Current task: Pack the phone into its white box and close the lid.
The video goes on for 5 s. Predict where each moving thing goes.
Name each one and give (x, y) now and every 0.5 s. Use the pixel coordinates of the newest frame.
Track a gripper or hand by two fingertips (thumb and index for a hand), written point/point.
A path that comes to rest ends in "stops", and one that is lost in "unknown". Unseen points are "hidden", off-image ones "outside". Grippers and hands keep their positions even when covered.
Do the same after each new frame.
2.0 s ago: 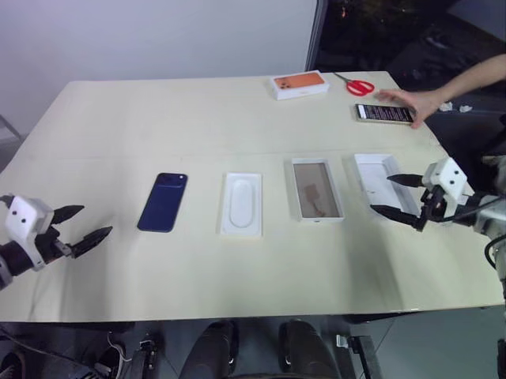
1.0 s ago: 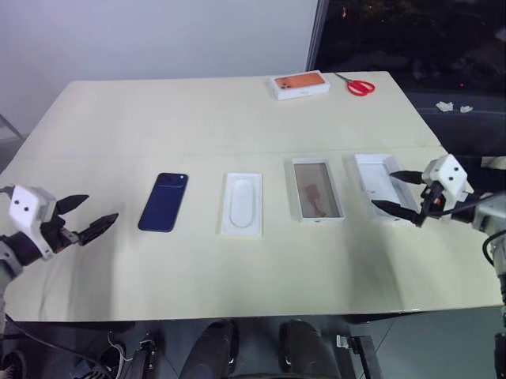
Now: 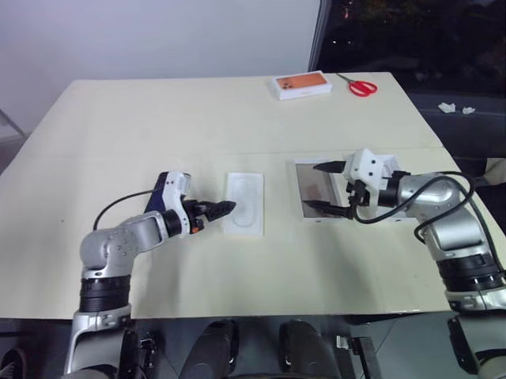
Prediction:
white insert tray: (244, 205) (241, 198) (238, 190) (238, 181) (241, 169) (259, 192) (266, 203) (266, 202) (266, 201) stops
white box base: (319, 190) (319, 190) (319, 190) (320, 192) (266, 201) stops
left gripper: (236, 204)/(225, 205) (235, 197)/(227, 199) (227, 190)/(223, 192) (225, 183)/(222, 185) (227, 173)/(225, 174) (246, 193)/(244, 194) (254, 192)/(251, 194) (232, 174)/(215, 176) (230, 189)/(210, 185) (231, 190)/(210, 185) (229, 199)/(208, 191)
right gripper: (302, 201)/(312, 167) (304, 212)/(313, 180) (307, 225)/(312, 196) (308, 222)/(311, 216) (252, 235)/(254, 219) (310, 225)/(314, 200) (295, 215)/(300, 189) (261, 199)/(263, 197) (257, 199)/(259, 197) (263, 181)/(265, 178) (290, 172)/(292, 171)

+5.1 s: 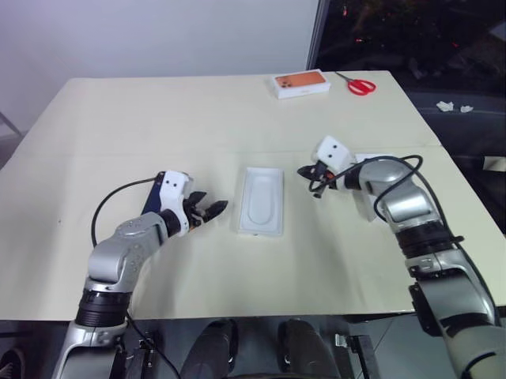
dark blue phone: (164, 201) (170, 199) (172, 198) (168, 199) (165, 200) (163, 200) (167, 202) (182, 203) (183, 196) (180, 198) (179, 196)
white insert tray: (262, 201) (275, 202) (286, 203) (287, 202) (285, 201) (282, 201) (283, 202) (285, 205) (283, 205) (277, 205) (277, 205)
white box base: (262, 201) (275, 203) (286, 203) (287, 203) (285, 202) (282, 202) (283, 202) (285, 206) (283, 206) (277, 205) (277, 205)
white box lid with blue phone picture: (387, 187) (393, 191) (397, 192) (392, 190) (390, 189) (387, 188) (388, 189) (390, 192) (387, 191) (380, 188) (378, 187)
left gripper: (229, 201)/(207, 193) (247, 206)/(239, 203) (263, 208)/(260, 207) (254, 207)/(251, 207) (213, 203)/(211, 205) (173, 199)/(170, 203) (158, 196)/(154, 202) (184, 203)/(177, 208) (197, 206)/(190, 211) (192, 205)/(188, 211) (189, 209)/(186, 212)
right gripper: (296, 171)/(299, 170) (309, 194)/(311, 192) (311, 209)/(314, 206) (304, 215)/(307, 212) (265, 211)/(267, 208) (226, 207)/(228, 204) (196, 208)/(197, 205) (191, 216)/(193, 214) (191, 216)/(193, 214) (192, 217)/(194, 215) (193, 213)/(196, 209)

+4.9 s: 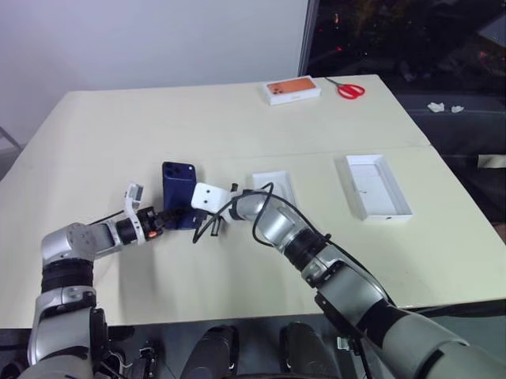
dark blue phone: (180, 196) (172, 194) (183, 194) (191, 193) (193, 187) (195, 179) (210, 192) (231, 201) stops
white insert tray: (277, 205) (277, 205) (279, 203) (282, 201) (268, 203) (243, 205) (232, 205) (232, 205) hidden hidden hidden
white box base: (277, 205) (277, 205) (279, 203) (282, 202) (268, 203) (243, 205) (232, 206) stops
left gripper: (191, 210)/(187, 213) (184, 205)/(182, 209) (195, 207)/(192, 211) (203, 206)/(200, 210) (205, 201)/(203, 205) (207, 193)/(205, 197) (219, 208)/(217, 212) (238, 203)/(233, 209) (226, 196)/(216, 203) (198, 202)/(188, 201) (195, 200)/(191, 200)
right gripper: (193, 217)/(195, 215) (194, 199)/(201, 187) (264, 239)/(263, 212) (281, 245)/(279, 220) (264, 243)/(264, 223) (235, 250)/(237, 220) (262, 238)/(266, 205) (274, 227)/(280, 196) (270, 217)/(277, 189) (270, 206)/(275, 193) (238, 186)/(239, 179)

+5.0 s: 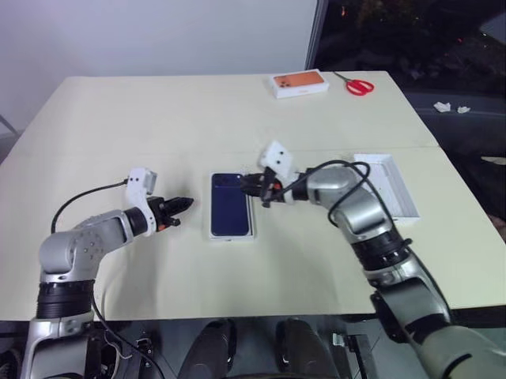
dark blue phone: (231, 205) (231, 205) (229, 205) (231, 205) (233, 205) (234, 205) (235, 205) (254, 204) (289, 201) (300, 203) (281, 197)
white box base: (232, 206) (232, 206) (230, 207) (232, 206) (233, 206) (234, 206) (235, 206) (254, 205) (289, 202) (301, 205) (282, 198)
white box lid with blue phone picture: (385, 188) (385, 188) (383, 187) (385, 188) (385, 188) (387, 189) (389, 189) (403, 199) (410, 201) (409, 201) (387, 187)
left gripper: (195, 200)/(191, 200) (198, 201)/(195, 201) (199, 200)/(197, 200) (200, 200)/(198, 200) (201, 201)/(199, 201) (203, 203)/(201, 202) (206, 205)/(203, 204) (234, 201)/(232, 201) (268, 197)/(266, 197) (279, 200)/(277, 199) (246, 193)/(233, 183)
right gripper: (238, 186)/(239, 179) (205, 201)/(207, 197) (225, 200)/(227, 196) (206, 198)/(208, 195) (221, 206)/(223, 203) (241, 204)/(243, 201) (255, 203)/(257, 201) (274, 201)/(275, 199) (308, 197)/(309, 195) (319, 198)/(321, 196) (329, 196)/(345, 187)
human hand: outside outside outside outside (493, 193)/(480, 203) (497, 198)/(484, 207) (496, 202)/(485, 209) outside outside outside (470, 179)/(468, 187)

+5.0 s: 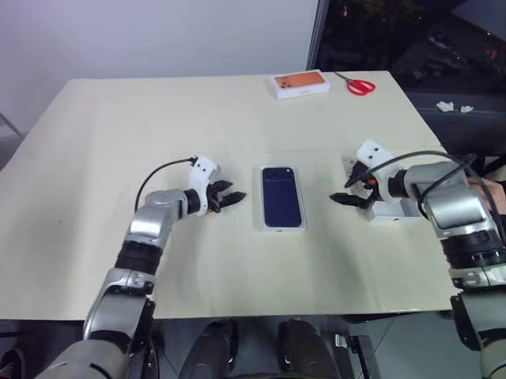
white box lid with blue phone picture: (387, 187) (389, 187) (387, 187) (387, 187) (385, 186) (334, 183) (272, 182) (239, 183) (251, 185) (262, 191) (263, 191)
left gripper: (246, 193)/(233, 183) (243, 192)/(225, 174) (246, 186)/(225, 169) (248, 183)/(226, 167) (248, 180)/(226, 165) (236, 186)/(214, 170) (221, 192)/(199, 177) (222, 196)/(209, 187) (247, 191)/(242, 188) (254, 192)/(252, 190) (235, 193)/(233, 193)
right gripper: (329, 196)/(345, 187) (347, 199)/(366, 186) (345, 205)/(367, 194) (343, 203)/(368, 194) (362, 201)/(367, 197) (316, 196)/(321, 196) (261, 193)/(267, 197) (237, 189)/(245, 195) (277, 165)/(286, 171) (288, 171)/(299, 163) (291, 180)/(293, 178)
human hand: (470, 179)/(468, 187) outside outside outside outside outside outside (500, 178)/(495, 188) outside (502, 181)/(497, 190) outside

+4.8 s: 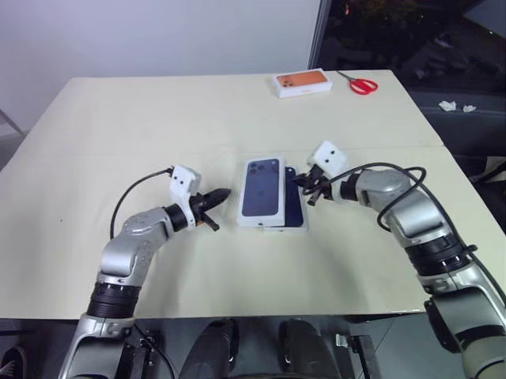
white box base: (285, 198) (286, 198) (289, 199) (289, 199) (289, 200) (291, 201) (294, 201) (296, 201) (295, 201) (292, 199) (291, 198)
white box lid with blue phone picture: (263, 191) (264, 191) (274, 193) (279, 194) (284, 195) (289, 195) (293, 197) (295, 197) (294, 197) (291, 196) (290, 196)
left gripper: (232, 190)/(229, 189) (240, 198)/(238, 197) (254, 201)/(251, 200) (259, 205)/(257, 204) (263, 205)/(261, 204) (264, 197)/(262, 196) (268, 190)/(266, 189) (266, 186)/(264, 185) (268, 187)/(265, 186) (266, 186)/(264, 186) (263, 173)/(261, 172)
right gripper: (291, 180)/(293, 178) (291, 180)/(293, 178) (296, 192)/(297, 189) (301, 194)/(303, 192) (306, 193)/(308, 191) (310, 184)/(312, 182) (317, 183)/(319, 181) (314, 181)/(316, 178) (312, 184)/(314, 181) (309, 183)/(311, 180) (311, 165)/(313, 163)

